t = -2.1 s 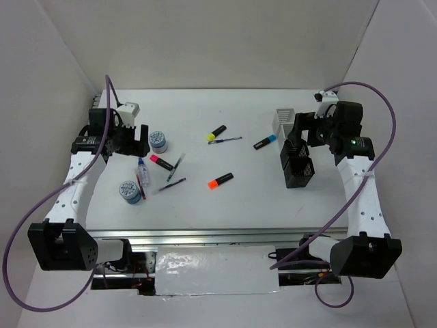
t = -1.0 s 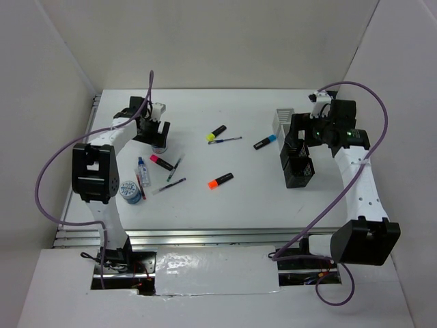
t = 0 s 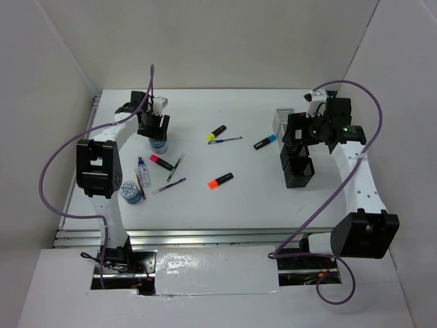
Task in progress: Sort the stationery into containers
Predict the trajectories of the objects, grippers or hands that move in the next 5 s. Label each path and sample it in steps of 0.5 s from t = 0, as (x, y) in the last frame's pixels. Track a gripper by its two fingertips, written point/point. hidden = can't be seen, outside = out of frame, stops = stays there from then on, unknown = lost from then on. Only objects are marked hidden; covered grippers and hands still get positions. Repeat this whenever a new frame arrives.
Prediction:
blue jar with patterned lid: (158, 142) (184, 153) (222, 177) (233, 195) stops
robot's left gripper: (152, 136)/(166, 140) (181, 139)/(193, 149) (225, 171)/(231, 186) (233, 185)/(241, 200) (232, 178)/(243, 197) (154, 122)/(174, 130) (137, 142)/(158, 147) stops
robot's right gripper: (283, 139)/(304, 136) (284, 139)/(304, 136) (286, 138)/(307, 134) (290, 140)/(314, 136) (288, 142)/(310, 138) (243, 167)/(259, 154) (225, 199)/(237, 182) (225, 201)/(237, 183) stops

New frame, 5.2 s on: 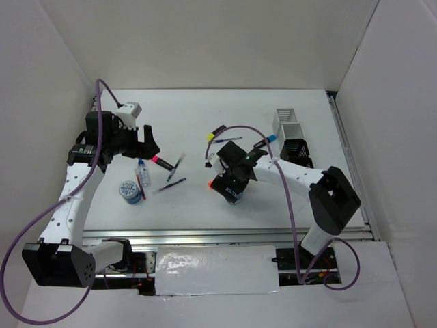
blue jar with patterned lid: (234, 194) (234, 194) (234, 194) (234, 194) (234, 193) (239, 177) (273, 116) (286, 106) (287, 109) stops
robot's right gripper: (229, 201)/(239, 185) (231, 205)/(243, 188) (228, 201)/(240, 184) (227, 199)/(238, 184) (229, 198)/(237, 185) (230, 181)/(240, 169) (269, 113)/(284, 106) (282, 102)/(297, 98) (282, 105)/(296, 102) stops

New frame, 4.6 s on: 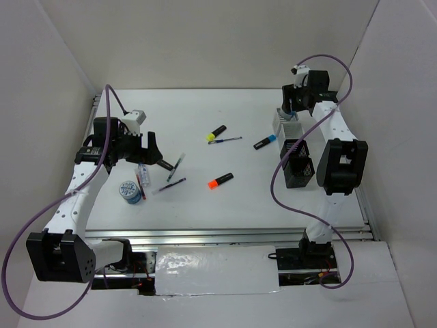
blue jar with patterned lid: (130, 192) (130, 192) (130, 192) (130, 192) (130, 192) (130, 192) (130, 192) (130, 192) (130, 192) (130, 192) (128, 183)
robot's left gripper: (142, 152)/(161, 156) (142, 152)/(161, 156) (142, 152)/(162, 156) (142, 152)/(162, 155) (142, 152)/(162, 155) (143, 152)/(162, 156) (143, 152)/(162, 156) (123, 158)/(145, 161) (114, 183)/(135, 190) (118, 187)/(135, 194) (120, 176)/(135, 184)
robot's right gripper: (283, 107)/(297, 104) (284, 107)/(297, 104) (282, 108)/(296, 104) (281, 111)/(295, 107) (282, 110)/(296, 106) (280, 117)/(295, 112) (282, 114)/(293, 110) (286, 103)/(302, 97) (277, 135)/(294, 128) (275, 134)/(292, 129) (273, 138)/(290, 132)

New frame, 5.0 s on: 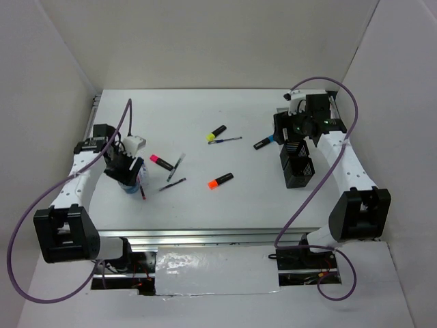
blue jar with patterned lid: (128, 182) (183, 153) (205, 156) (211, 156) stops
robot's left gripper: (120, 176)/(135, 184) (172, 143)/(184, 154) (204, 148)/(216, 159) (205, 150)/(218, 160) (176, 133)/(193, 140) (146, 137)/(164, 142) stops
robot's right gripper: (273, 138)/(290, 132) (275, 140)/(292, 135) (275, 145)/(291, 140) (269, 149)/(285, 145) (245, 149)/(262, 141) (217, 165)/(232, 153) (204, 161)/(218, 149) stops

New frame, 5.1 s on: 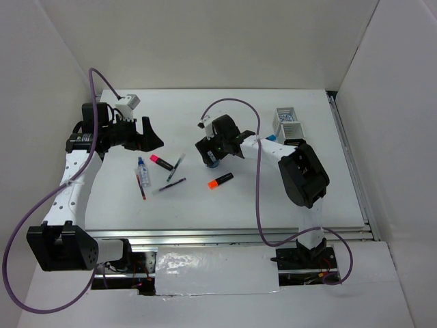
blue jar with patterned lid: (212, 156) (213, 154) (231, 135) (285, 94) (288, 100) (289, 107) (288, 111) stops
robot's left gripper: (146, 140)/(163, 143) (146, 139)/(163, 142) (148, 136)/(165, 140) (156, 138)/(172, 144) (156, 139)/(173, 145) (156, 139)/(173, 145) (156, 140)/(173, 145) (156, 140)/(173, 146) (154, 138)/(172, 145) (142, 154)/(158, 158) (137, 166)/(147, 166)
robot's right gripper: (204, 162)/(218, 150) (206, 160)/(217, 151) (222, 135)/(234, 127) (281, 90)/(297, 86) (285, 100)/(299, 97) (283, 107)/(297, 104) (283, 109)/(297, 106) (280, 113)/(296, 110) (280, 102)/(297, 98) (280, 127)/(298, 122) (272, 149)/(288, 145)

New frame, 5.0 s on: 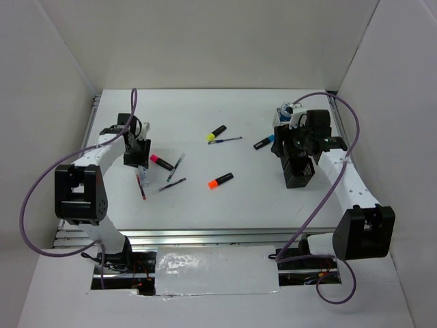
clear spray bottle with blue cap: (143, 172) (143, 173) (149, 174) (150, 173) (161, 136) (180, 141) (195, 144) (196, 145) (196, 145) (235, 145) (291, 146)
robot's left gripper: (137, 166)/(148, 167) (137, 172)/(147, 172) (145, 174)/(154, 174) (147, 174)/(156, 174) (165, 134)/(172, 136) (194, 142)/(197, 147) (199, 144)/(201, 149) (200, 144)/(202, 149) (200, 144)/(203, 149) (189, 136)/(198, 145) (168, 128)/(183, 131)
robot's right gripper: (271, 149)/(288, 145) (270, 149)/(287, 145) (270, 150)/(285, 146) (267, 145)/(283, 140) (257, 127)/(273, 121) (222, 130)/(231, 120) (202, 130)/(209, 122) (198, 128)/(201, 123) (194, 130)/(196, 128) (216, 128)/(217, 127) (292, 134)/(295, 133)

